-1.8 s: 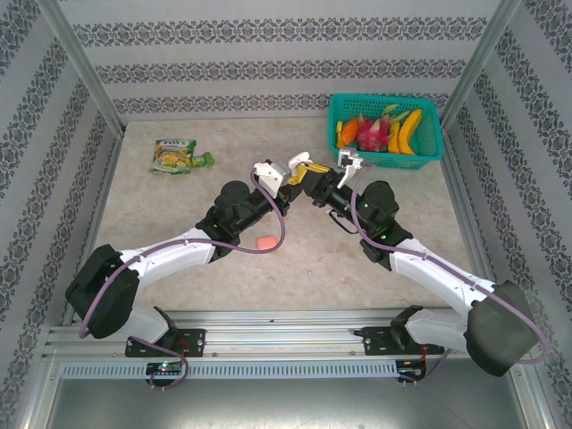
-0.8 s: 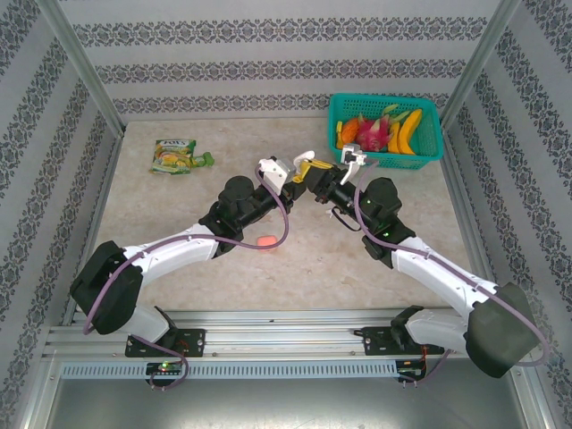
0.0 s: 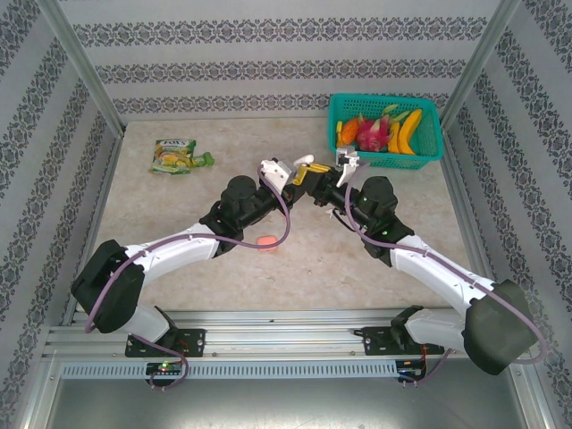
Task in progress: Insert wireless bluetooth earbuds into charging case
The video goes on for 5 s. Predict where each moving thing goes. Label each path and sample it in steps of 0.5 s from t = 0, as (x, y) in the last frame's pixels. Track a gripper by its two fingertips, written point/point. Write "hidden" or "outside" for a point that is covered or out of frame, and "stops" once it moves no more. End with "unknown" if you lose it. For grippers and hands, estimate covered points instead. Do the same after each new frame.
robot's right gripper: (301, 169)/(304, 168) (298, 172)/(305, 169) (301, 169)/(312, 166) (306, 160)/(319, 160) (321, 164)/(332, 169) (306, 178)/(316, 185) (303, 172)/(314, 180) (301, 171)/(313, 178) (299, 164)/(310, 171) (305, 164)/(316, 170) (302, 170)/(313, 177)

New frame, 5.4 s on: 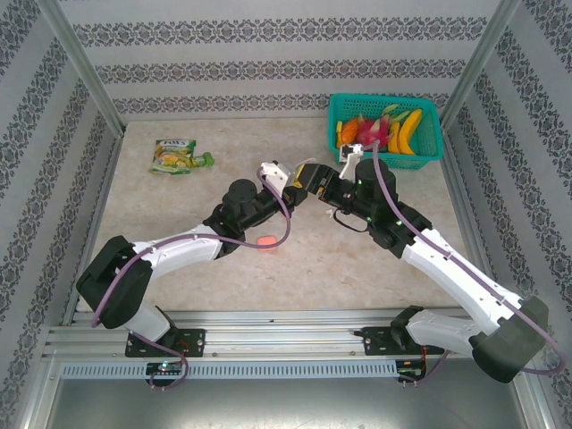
white charging case: (307, 167) (304, 165) (303, 165) (302, 166) (302, 168) (296, 170) (290, 172) stops
white earbud: hidden hidden hidden hidden (299, 172) (293, 175) (287, 178) stops
robot's left gripper: (307, 176)/(311, 181) (305, 175)/(309, 179) (305, 173)/(309, 178) (305, 173)/(309, 178) (305, 175)/(309, 179) (291, 176)/(296, 181) (289, 183)/(293, 188) (284, 177)/(289, 182) stops
robot's right gripper: (299, 171)/(310, 178) (296, 169)/(308, 176) (296, 166)/(308, 173) (296, 157)/(308, 164) (310, 153)/(321, 160) (334, 186)/(350, 194) (325, 197)/(341, 199) (324, 204)/(339, 204) (323, 208)/(336, 208) stops

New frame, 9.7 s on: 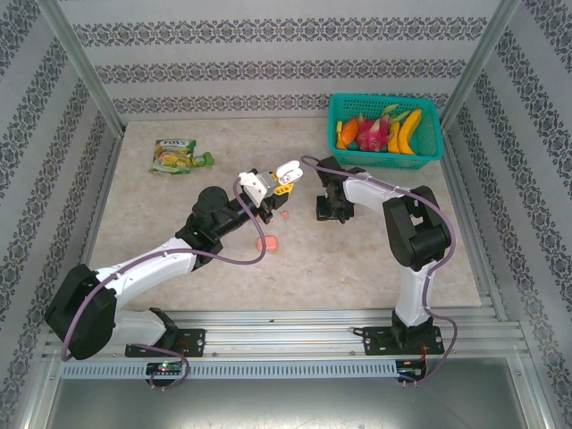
white charging case: (289, 172) (289, 172) (289, 172) (289, 172) (290, 170) (290, 170) (290, 170) (291, 169) (299, 167) (304, 164) (307, 160)
white earbud: (286, 178) (286, 178) (286, 178) (286, 178) (287, 176) (287, 176) (287, 176) (288, 176) (296, 173) (301, 169) (304, 165)
robot's left gripper: (288, 177)/(292, 183) (288, 177)/(292, 183) (288, 177)/(292, 183) (288, 177)/(292, 183) (288, 176)/(292, 181) (288, 175)/(292, 181) (288, 176)/(292, 181) (289, 176)/(293, 182) (297, 176)/(301, 182) (304, 167)/(308, 173) (307, 166)/(311, 172)
robot's right gripper: (325, 218)/(338, 217) (327, 219)/(339, 216) (327, 217)/(337, 215) (327, 217)/(337, 215) (327, 218)/(337, 216) (328, 219)/(337, 217) (331, 218)/(338, 217) (338, 188)/(345, 188) (338, 153)/(347, 152) (328, 145)/(336, 143) (328, 133)/(334, 132)

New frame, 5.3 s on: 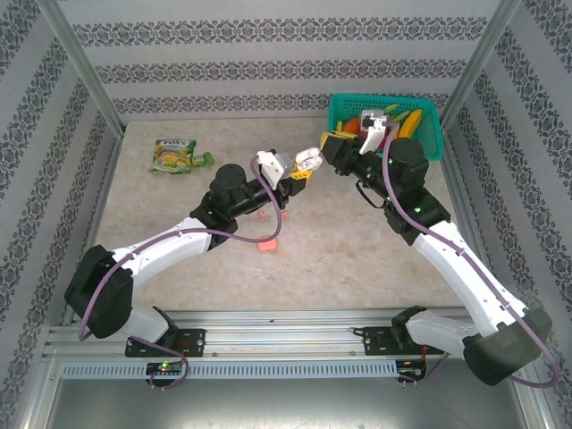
white charging case: (308, 159) (308, 160) (308, 159) (309, 160) (309, 160) (310, 161) (310, 161) (311, 162) (313, 164) (315, 171) (316, 181)
white earbud: (305, 164) (305, 165) (305, 164) (305, 165) (306, 166) (306, 166) (306, 166) hidden (308, 169) (310, 175) hidden
white earbud: hidden hidden hidden (316, 157) (315, 158) (313, 159) (312, 160) (312, 162) hidden (320, 173) hidden
robot's left gripper: (307, 165)/(311, 171) (308, 167)/(312, 172) (308, 166)/(312, 171) (308, 166)/(312, 172) (308, 167)/(312, 172) (308, 167)/(312, 172) (309, 168)/(313, 173) (310, 169)/(314, 174) (310, 169)/(314, 175) (314, 176)/(317, 182) (315, 183)/(318, 189)
robot's right gripper: (324, 136)/(330, 135) (322, 144)/(328, 143) (319, 148)/(325, 147) (317, 153)/(323, 152) (315, 155)/(321, 154) (312, 158)/(319, 155) (308, 160)/(320, 156) (307, 159)/(323, 155) (319, 142)/(336, 141) (313, 139)/(323, 140) (313, 160)/(320, 161)

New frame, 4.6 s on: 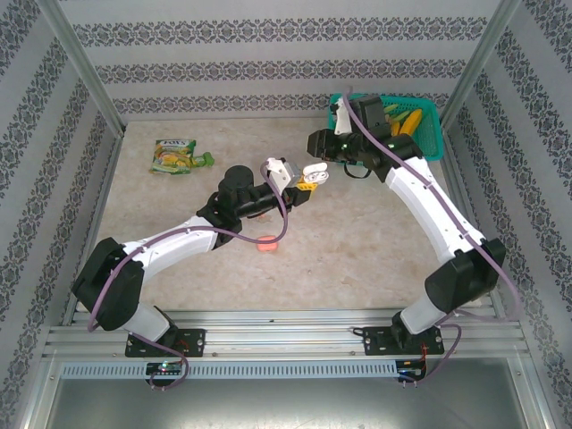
white charging case: (316, 173) (316, 182) (330, 183) (337, 189) (337, 195) stops
robot's left gripper: (314, 179)/(317, 184) (314, 183)/(317, 189) (324, 173)/(328, 177) (334, 199)/(338, 199) (334, 198)/(341, 197) (304, 188)/(328, 184) (229, 165)/(256, 158) (184, 178)/(206, 160) (184, 180)/(205, 162) (185, 184)/(207, 165) (186, 185)/(207, 167)
robot's right gripper: (311, 145)/(320, 147) (316, 168)/(322, 168) (345, 184)/(356, 187) (354, 206)/(368, 213) (358, 207)/(374, 214) (348, 211)/(366, 218) (282, 219)/(306, 219) (253, 231)/(279, 227) (257, 238)/(281, 235) (257, 242)/(279, 239) (257, 243)/(279, 239)

